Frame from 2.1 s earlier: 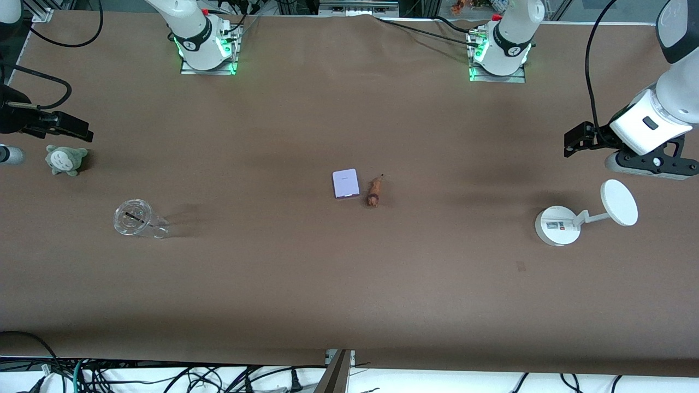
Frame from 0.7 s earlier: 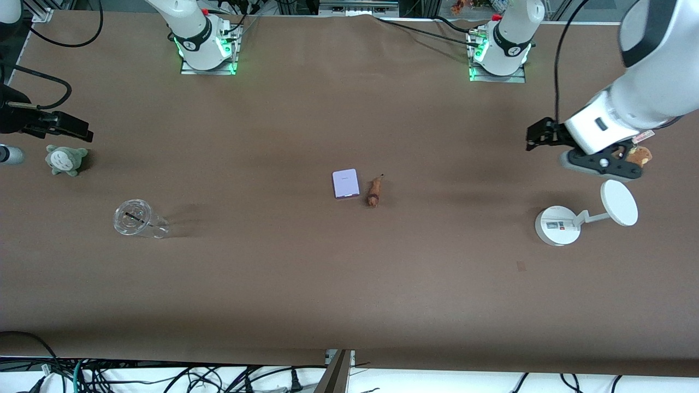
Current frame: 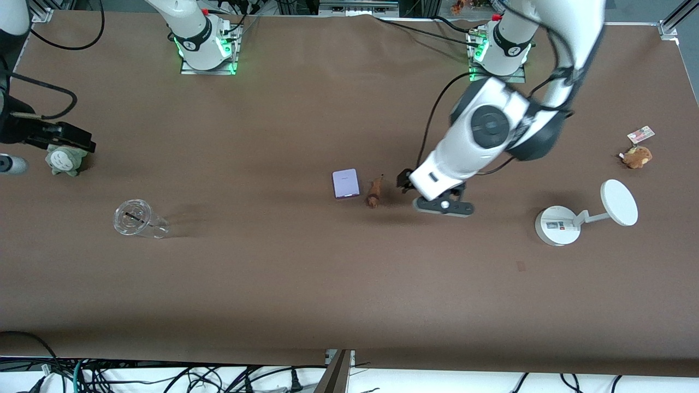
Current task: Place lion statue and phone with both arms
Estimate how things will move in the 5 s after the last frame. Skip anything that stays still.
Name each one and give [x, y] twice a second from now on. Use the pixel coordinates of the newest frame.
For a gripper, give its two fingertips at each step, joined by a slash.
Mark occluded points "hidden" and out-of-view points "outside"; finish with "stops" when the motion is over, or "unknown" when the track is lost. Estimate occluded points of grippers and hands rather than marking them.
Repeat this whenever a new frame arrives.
brown lion statue: [374, 192] hidden hidden hidden hidden hidden hidden [521, 218] stops
robot's left gripper: [405, 189]/[438, 194] [362, 190]/[391, 193] [358, 188]/[385, 192] [367, 192]/[378, 194] [393, 198]/[404, 199] [484, 217]/[497, 217] [520, 218]/[532, 218] [517, 219]/[528, 219] [517, 220]/[529, 220] [510, 216]/[538, 217] [525, 199]/[561, 200]
robot's right gripper: [50, 145]/[93, 149] [79, 160]/[120, 162] [111, 169]/[151, 167] [137, 185]/[175, 181] [168, 199]/[204, 194] [224, 206]/[258, 202] [301, 198]/[331, 195] [323, 189]/[352, 185] [332, 182]/[360, 177] stops

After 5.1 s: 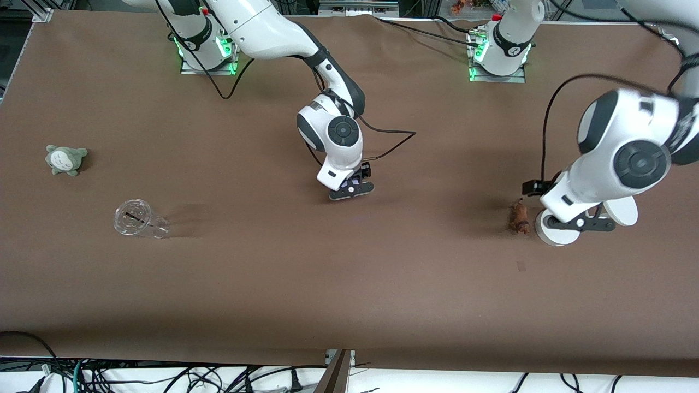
lavender folded phone: [346, 183] hidden hidden hidden [227, 239] [211, 238] [203, 235] [201, 232] stops
robot's left gripper: [530, 193]/[568, 194] [559, 164]/[604, 166] [571, 163]/[618, 163] [574, 153]/[618, 150] [572, 146]/[615, 143] stops
robot's right gripper: [334, 185]/[359, 180] [335, 189]/[358, 184] [305, 214]/[329, 212] [249, 234]/[275, 236] [214, 236]/[240, 238] [198, 236]/[224, 236] [192, 234]/[218, 234] [190, 231]/[215, 232] [189, 230]/[213, 231] [186, 232]/[215, 233] [186, 235]/[217, 235]

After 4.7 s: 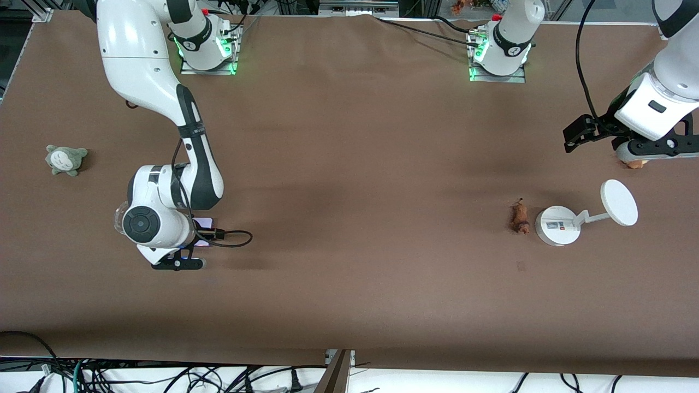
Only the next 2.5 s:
robot's right gripper: [187, 235]/[217, 236] [173, 235]/[206, 235] [131, 215]/[167, 215] [95, 182]/[133, 183] [69, 150]/[111, 150] [43, 118]/[86, 119]

